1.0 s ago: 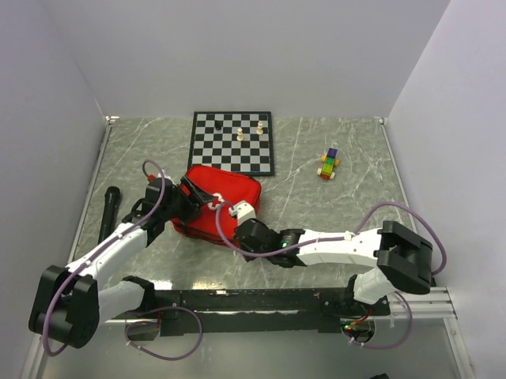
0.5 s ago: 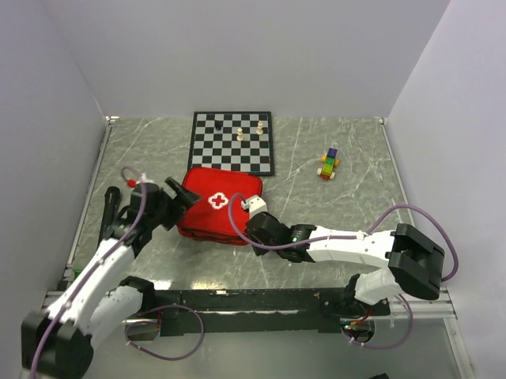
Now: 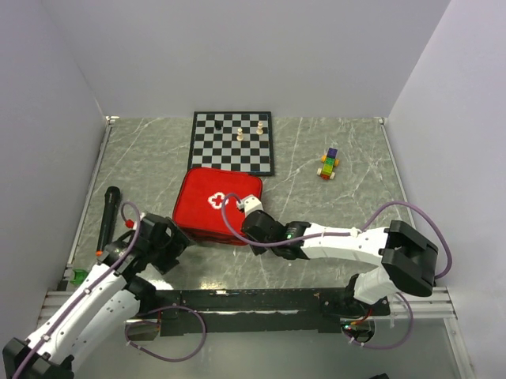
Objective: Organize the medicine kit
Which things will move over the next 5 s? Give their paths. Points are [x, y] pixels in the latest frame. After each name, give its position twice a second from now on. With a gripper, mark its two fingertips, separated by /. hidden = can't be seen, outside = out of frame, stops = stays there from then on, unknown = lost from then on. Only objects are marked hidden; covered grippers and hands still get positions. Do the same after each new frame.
red first aid kit bag: [217, 205] [217, 205] [217, 204] [217, 204] [219, 205] [224, 205] [233, 207] [237, 208] [234, 208] stops
robot's left gripper: [178, 261]/[194, 242] [185, 255]/[197, 234] [185, 250]/[194, 231] [191, 236]/[192, 234] [192, 234]/[192, 234] [198, 234]/[198, 234] [184, 232]/[210, 226] [182, 240]/[200, 223] [183, 250]/[199, 229] [190, 245]/[201, 229] [198, 232]/[198, 232]
robot's right gripper: [252, 241]/[252, 241] [252, 241]/[252, 241] [245, 245]/[245, 245] [240, 248]/[240, 248] [256, 237]/[256, 237] [265, 230]/[265, 230] [270, 246]/[270, 246] [244, 249]/[244, 249] stops

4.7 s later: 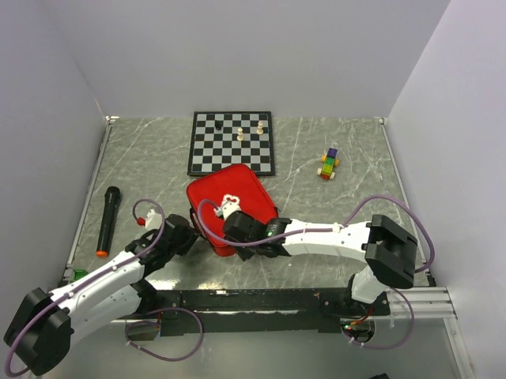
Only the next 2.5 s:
robot's left gripper: [193, 239]/[198, 232] [198, 232]/[198, 232] [196, 229]/[196, 229] [193, 230]/[198, 227] [171, 229]/[191, 213] [162, 189]/[185, 172]
robot's right gripper: [240, 249]/[240, 249] [250, 248]/[250, 248] [280, 226]/[280, 226] [280, 221]/[286, 219] [293, 215]/[314, 213] [300, 200]/[322, 198]

